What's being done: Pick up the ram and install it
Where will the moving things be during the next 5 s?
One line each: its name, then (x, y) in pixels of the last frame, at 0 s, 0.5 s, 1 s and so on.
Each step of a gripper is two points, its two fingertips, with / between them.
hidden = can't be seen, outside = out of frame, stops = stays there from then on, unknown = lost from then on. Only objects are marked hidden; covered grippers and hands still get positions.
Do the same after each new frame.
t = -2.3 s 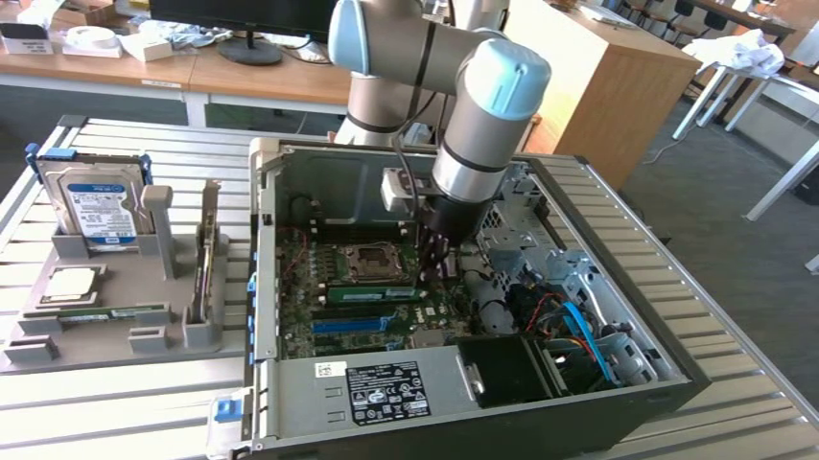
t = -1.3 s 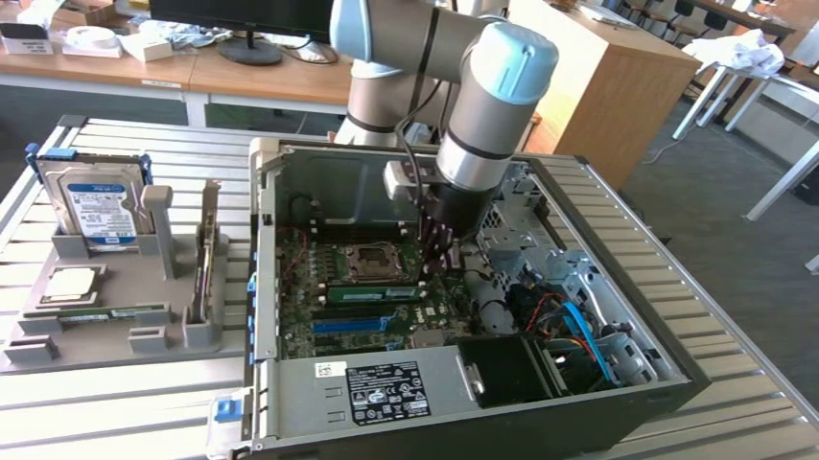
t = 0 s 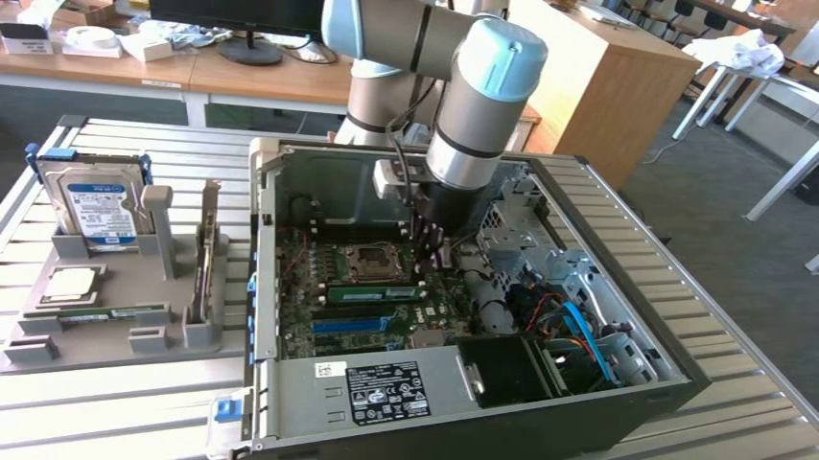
gripper: (415, 280)/(415, 280) (407, 280)/(407, 281) (397, 281)/(398, 281) (388, 281)/(389, 281) (380, 281)/(380, 281) (372, 282)/(372, 282) (364, 282)/(364, 282) (357, 282)/(357, 282) stops

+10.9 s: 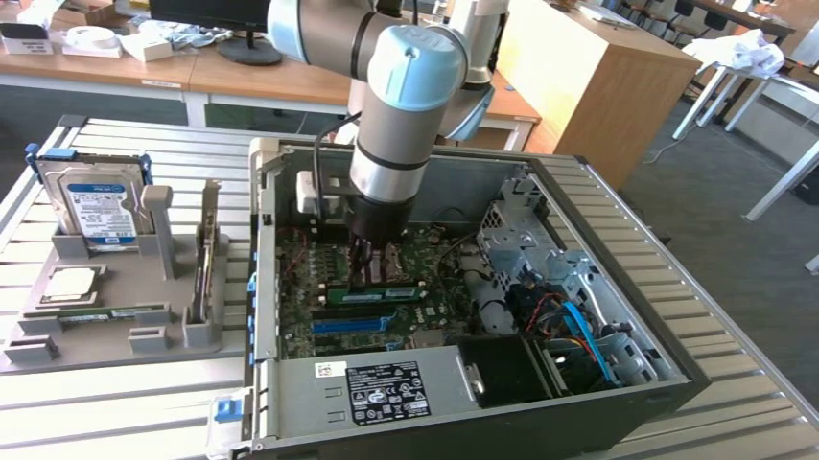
gripper: (355, 293)/(355, 293) (355, 293)/(355, 294) (354, 294)/(355, 294) (354, 294)/(355, 294) (354, 294)/(354, 294) (354, 294)/(354, 294) (354, 294)/(354, 294) (354, 294)/(354, 294) (355, 290)/(355, 291) (357, 283)/(357, 283) (359, 275)/(359, 275)

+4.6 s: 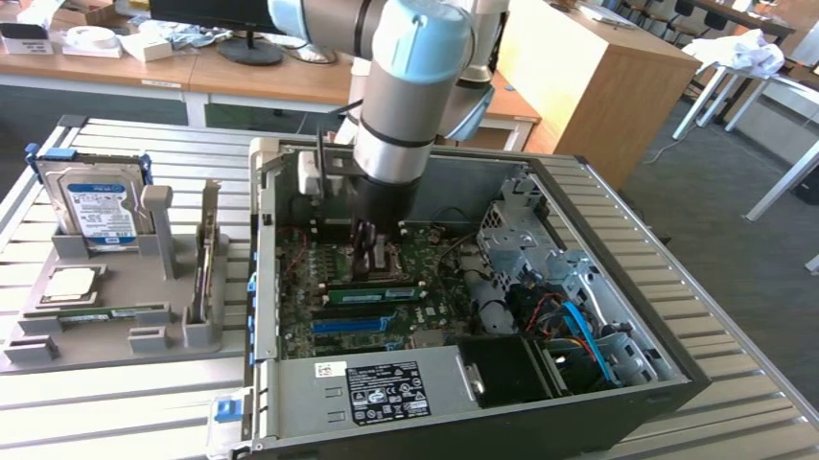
gripper: (357, 282)/(357, 282) (359, 273)/(359, 273) (361, 264)/(361, 264) (363, 254)/(363, 255) (365, 247)/(365, 247) (366, 240)/(366, 240) (367, 235)/(367, 235) (367, 235)/(367, 235) (370, 235)/(370, 235) (376, 235)/(376, 235) (384, 235)/(384, 235)

